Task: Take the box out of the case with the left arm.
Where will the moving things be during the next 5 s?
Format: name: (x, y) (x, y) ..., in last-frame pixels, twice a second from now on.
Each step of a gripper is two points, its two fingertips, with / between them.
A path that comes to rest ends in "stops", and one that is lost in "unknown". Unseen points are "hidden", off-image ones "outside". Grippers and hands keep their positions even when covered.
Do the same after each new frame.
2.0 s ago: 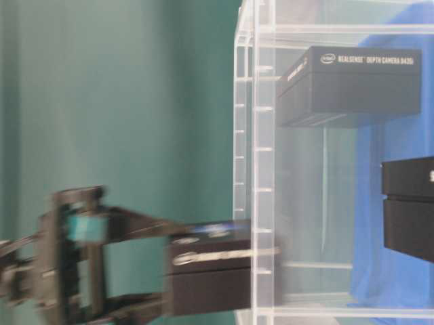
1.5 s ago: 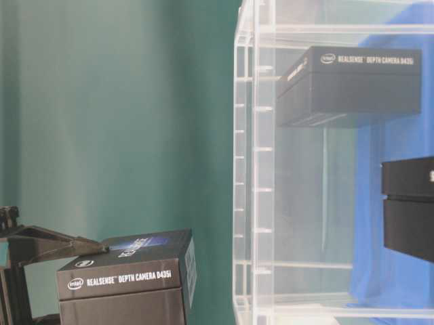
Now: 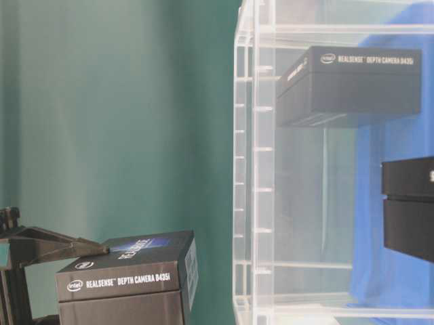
black RealSense camera box: (128, 285) (126, 289) (120, 303) hidden hidden hidden hidden hidden hidden hidden hidden
robot's left gripper: (108, 305)/(100, 253) (108, 305)/(100, 253) (100, 324)/(90, 263) outside outside outside outside outside outside outside outside

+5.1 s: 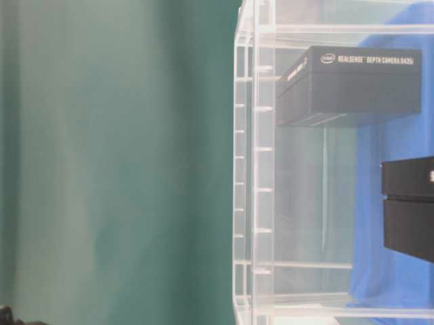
robot's left gripper: outside outside outside outside outside outside outside/(154, 263) (168, 230)/(152, 153) (192, 164)/(176, 86) (210, 124)/(197, 44) (211, 127)/(200, 49)

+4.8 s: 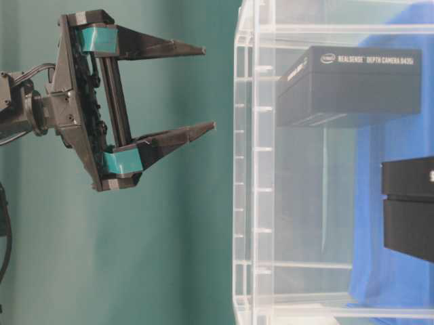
black RealSense camera box: (350, 86) (350, 86) (350, 86) (350, 86) (350, 86) (350, 86) (350, 86) (350, 87) (349, 87) (338, 85) (287, 82)
robot's left gripper: (209, 129)/(197, 50) (211, 125)/(199, 47) (212, 125)/(200, 47) (234, 130)/(224, 53) (274, 137)/(267, 61) (283, 135)/(274, 62) (298, 135)/(290, 63) (317, 138)/(309, 65) (317, 122)/(310, 72) (317, 116)/(308, 67) (264, 122)/(257, 71)

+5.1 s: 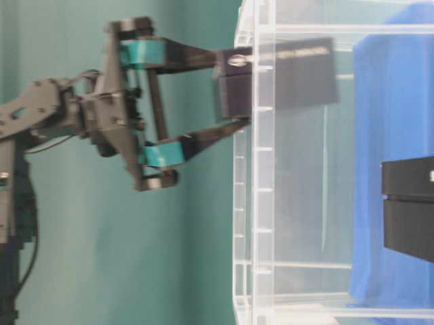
black RealSense camera box: (275, 81) (200, 70) (163, 75) (151, 81) (151, 81) (151, 81) (149, 77) (137, 58) (117, 29) (151, 16) (274, 25)
robot's left gripper: (242, 117)/(234, 66) (173, 105)/(162, 52) (141, 109)/(130, 57) (139, 118)/(129, 65) (139, 118)/(130, 65) (140, 118)/(130, 65) (139, 118)/(130, 65) (126, 103)/(114, 42) (105, 80)/outside (96, 78)/outside (247, 69)/outside

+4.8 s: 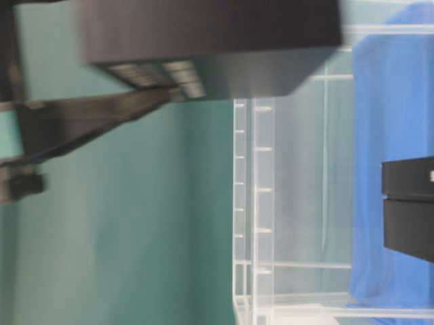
black RealSense camera box: (212, 20) (365, 32) (421, 45) (431, 52) (432, 56) stops
robot's left gripper: (162, 83)/outside (310, 89)/(297, 1) (393, 108)/(374, 22) (418, 100)/(397, 13) outside outside/(410, 1) (276, 110)/outside (194, 118)/outside (184, 219)/(159, 88) outside outside

